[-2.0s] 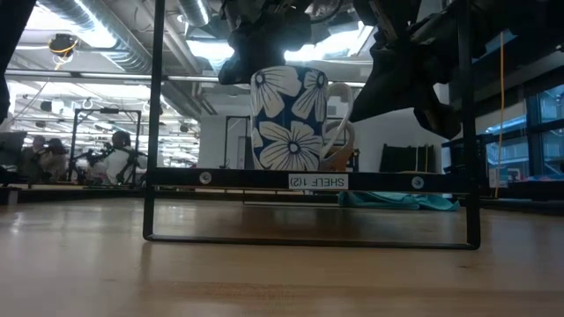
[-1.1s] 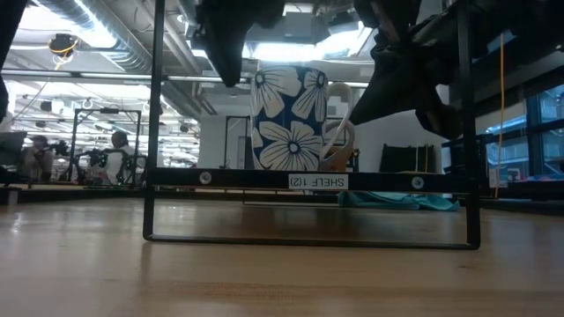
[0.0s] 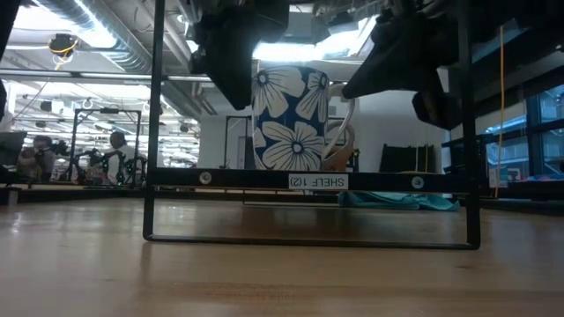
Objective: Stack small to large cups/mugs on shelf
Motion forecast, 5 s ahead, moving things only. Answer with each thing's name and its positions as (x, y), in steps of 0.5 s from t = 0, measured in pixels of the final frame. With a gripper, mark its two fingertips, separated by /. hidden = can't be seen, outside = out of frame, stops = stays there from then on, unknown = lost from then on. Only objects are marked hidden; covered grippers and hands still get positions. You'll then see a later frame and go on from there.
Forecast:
robot's left gripper: (242, 110)/(246, 107) (245, 113)/(248, 110) (244, 114)/(248, 111) (233, 92)/(237, 88) (213, 59)/(215, 54) outside outside outside outside outside outside
robot's right gripper: (346, 95)/(347, 97) (346, 98)/(347, 100) (347, 101)/(348, 103) (342, 87)/(343, 89) outside outside outside outside outside outside outside

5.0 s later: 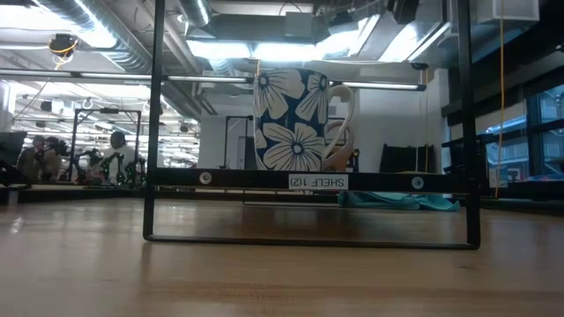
blue floral mug: (297, 121) (297, 121) (297, 121) (297, 121) (305, 122) (318, 125) stops
black metal shelf: (312, 125) (312, 125) (312, 125) (312, 125) (329, 126) (354, 128) stops
tall cream tumbler: hidden hidden hidden hidden (140, 3) (184, 7) (211, 13) (204, 13) stops
robot's right gripper: outside outside outside outside outside outside outside (461, 95)/(462, 95) (484, 127)/(484, 127) (495, 145)/(495, 145) (480, 133)/(481, 134)

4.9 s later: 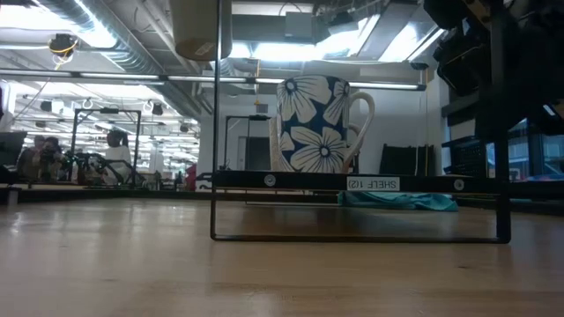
blue floral mug: (318, 125) (311, 124) (310, 124) (308, 124) (307, 123) (307, 123) (307, 123) (307, 123) (306, 123) (304, 123) (300, 122)
black metal shelf: (354, 128) (340, 127) (337, 126) (334, 126) (331, 126) (331, 126) (331, 126) (331, 126) (331, 126) (326, 126) (316, 125)
robot's right gripper: (486, 137)/(486, 137) (448, 106)/(448, 107) (414, 78)/(414, 79) (402, 71)/(403, 72) (425, 124)/(425, 125) (435, 107)/(435, 107) (472, 117)/(472, 117) (483, 83)/(483, 83) (484, 63)/(484, 63) (477, 58)/(477, 58) (470, 44)/(470, 44)

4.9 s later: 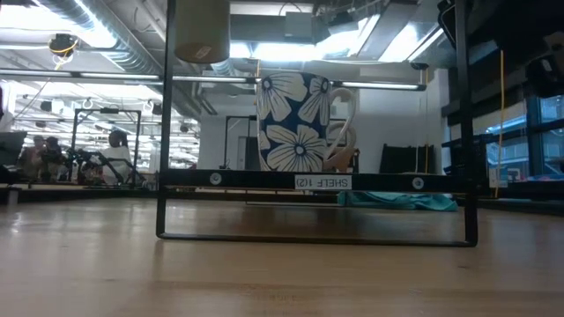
tall cream tumbler: (201, 15) (201, 11) (238, 9) (268, 13) (285, 25) (291, 36) (293, 54) (297, 62) (302, 65) (302, 71) (302, 73)
robot's left gripper: outside outside outside outside outside (277, 12)/(277, 12) (288, 26)/(288, 26) (290, 36)/(290, 36) (292, 39)/(292, 39) (290, 52)/(290, 52) (292, 53)/(292, 51)
robot's right gripper: (469, 44)/(469, 44) (468, 87)/(468, 87) (446, 102)/(447, 103) (446, 101)/(447, 102) (447, 103)/(447, 103) (447, 104)/(448, 105) (447, 103)/(448, 104) (447, 103)/(448, 104) (447, 103)/(448, 104) (440, 101)/(441, 102) (439, 100)/(440, 102)

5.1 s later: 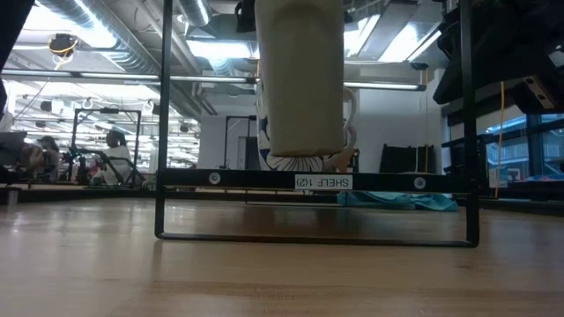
robot's left gripper: (292, 53)/(293, 51) (292, 53)/(293, 51) (294, 54)/(296, 52) (296, 62)/(297, 61) (297, 57)/(299, 54) (295, 28)/(298, 23) outside outside outside outside outside
robot's right gripper: (440, 100)/(440, 102) (439, 101)/(440, 102) (437, 100)/(438, 102) (437, 100)/(438, 102) (437, 100)/(438, 102) (438, 101)/(439, 102) outside outside outside outside outside

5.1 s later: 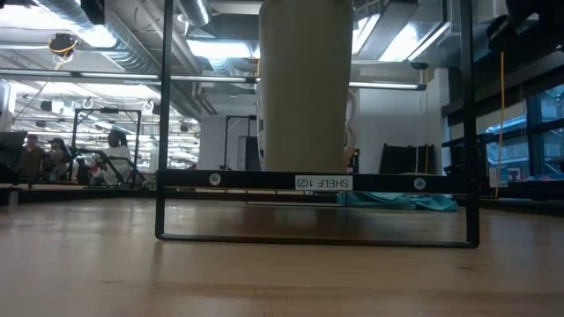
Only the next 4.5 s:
robot's right gripper: outside outside outside outside (471, 42)/(468, 44) stops

